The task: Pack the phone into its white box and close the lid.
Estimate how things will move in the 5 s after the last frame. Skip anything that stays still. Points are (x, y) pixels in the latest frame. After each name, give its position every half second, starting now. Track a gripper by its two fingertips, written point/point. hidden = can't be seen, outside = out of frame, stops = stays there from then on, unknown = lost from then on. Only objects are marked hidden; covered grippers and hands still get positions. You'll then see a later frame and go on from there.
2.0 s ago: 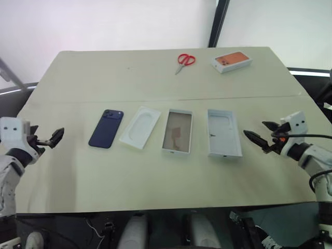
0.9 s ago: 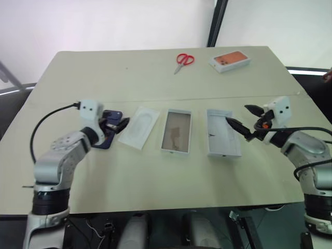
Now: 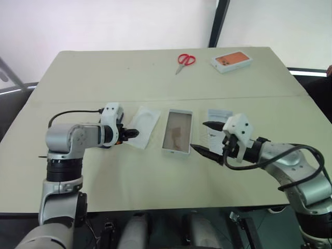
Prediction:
white insert tray: (142, 128) (142, 123) (168, 109) (176, 120) (179, 127) (179, 131) (179, 131) (179, 130) (175, 130) stops
left gripper: (139, 133)/(136, 134) (133, 125)/(132, 127) (158, 113)/(156, 115) (167, 122)/(165, 125) (171, 126)/(170, 129) (167, 126)/(163, 127) (140, 128)/(127, 119) (140, 158)/(131, 143) (144, 157)/(134, 143) (145, 153)/(135, 140) (125, 139)/(113, 134)
right gripper: (190, 144)/(203, 123) (189, 148)/(201, 127) (198, 144)/(211, 123) (196, 146)/(209, 125) (193, 147)/(206, 126) (191, 141)/(201, 124) (183, 120)/(184, 117) (174, 123)/(176, 120) (166, 122)/(168, 119) (173, 127)/(175, 123) (160, 130)/(162, 127)

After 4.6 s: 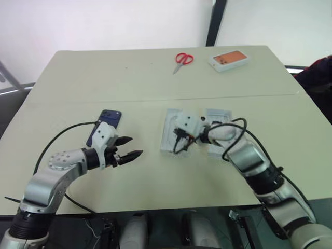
dark blue phone: (106, 129) (106, 129) (106, 129) (104, 130) (115, 129) (118, 128) (116, 127) (118, 125) (141, 118) (176, 120) (177, 123)
left gripper: (143, 151)/(133, 139) (120, 135)/(108, 132) (98, 120)/(83, 126) (106, 128)/(91, 134) (121, 128)/(108, 135) (123, 129)/(114, 135) (121, 131)/(116, 135) (120, 131)/(118, 134) (142, 124)/(139, 127) (177, 126)/(175, 129) (178, 128)/(175, 131)
right gripper: (173, 132)/(175, 129) (157, 130)/(158, 127) (141, 128)/(142, 125) (125, 137)/(127, 133) (124, 139)/(125, 135) (125, 141)/(126, 137) (125, 142)/(127, 138) (137, 135)/(138, 132) (168, 129)/(169, 126) (199, 136)/(201, 133) (200, 134)/(202, 131)

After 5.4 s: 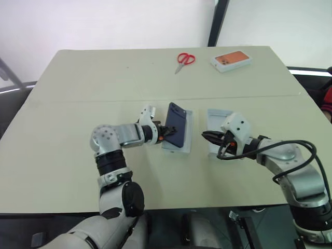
dark blue phone: (175, 125) (175, 126) (176, 129) (177, 130) (178, 130) (179, 131) (179, 136) (179, 140) (182, 141) (181, 144) (186, 151)
white box base with brown interior: (177, 132) (177, 132) (177, 132) (177, 132) (178, 132) (179, 133) (179, 137) (179, 141) (182, 142) (181, 145) (186, 153)
left gripper: (176, 130)/(174, 132) (185, 126)/(172, 133) (190, 128)/(169, 134) (163, 129)/(153, 131) (151, 141)/(148, 137) (166, 142)/(162, 138) (169, 151)/(166, 147) (172, 161)/(169, 155) (163, 156)/(160, 151) (168, 149)/(164, 145) (171, 154)/(168, 150)
right gripper: (201, 135)/(203, 132) (201, 135)/(202, 132) (200, 135)/(202, 132) (199, 135)/(201, 132) (192, 132)/(194, 130) (188, 136)/(190, 133) (190, 146)/(191, 143) (191, 156)/(193, 152) (196, 136)/(197, 133) (195, 152)/(197, 148) (200, 159)/(201, 156)

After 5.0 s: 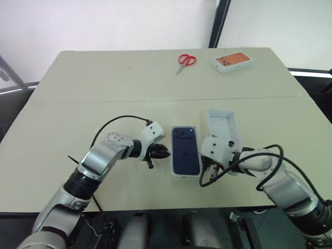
white box lid with blue phone picture: (224, 133) (224, 133) (224, 133) (224, 133) (224, 132) (212, 124) (159, 121) (162, 146) (177, 150) (186, 152) (185, 152)
left gripper: (171, 154)/(168, 150) (167, 153)/(165, 148) (161, 145)/(159, 140) (163, 145)/(161, 139) (162, 145)/(160, 139) (159, 141)/(156, 134) (143, 126)/(139, 122) (146, 128)/(143, 123) (167, 139)/(164, 133) (177, 144)/(174, 138) (165, 151)/(162, 146)
right gripper: (200, 159)/(201, 156) (200, 162)/(204, 150) (198, 141)/(212, 126) (204, 129)/(215, 129) (204, 133)/(210, 132) (198, 125)/(201, 123) (154, 120)/(157, 120) (158, 137)/(164, 136) (178, 136)/(190, 131) (195, 137)/(208, 129) (208, 140)/(212, 137)

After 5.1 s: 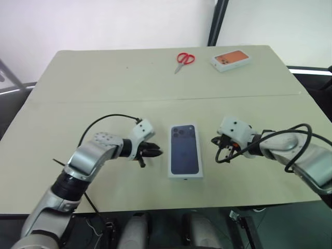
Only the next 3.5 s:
white box lid with blue phone picture: (185, 152) (190, 152) (192, 151) stops
left gripper: (163, 153)/(160, 148) (172, 153)/(169, 148) (174, 150)/(171, 146) (178, 144)/(175, 139) (186, 130)/(182, 126) (162, 133)/(158, 129) (131, 131)/(127, 127) (109, 127)/(105, 124)
right gripper: (211, 141)/(213, 139) (204, 144)/(206, 142) (206, 146)/(208, 143) (206, 150)/(208, 148) (206, 156)/(208, 154) (208, 149)/(211, 146) (214, 128)/(216, 126) (213, 118)/(216, 116)

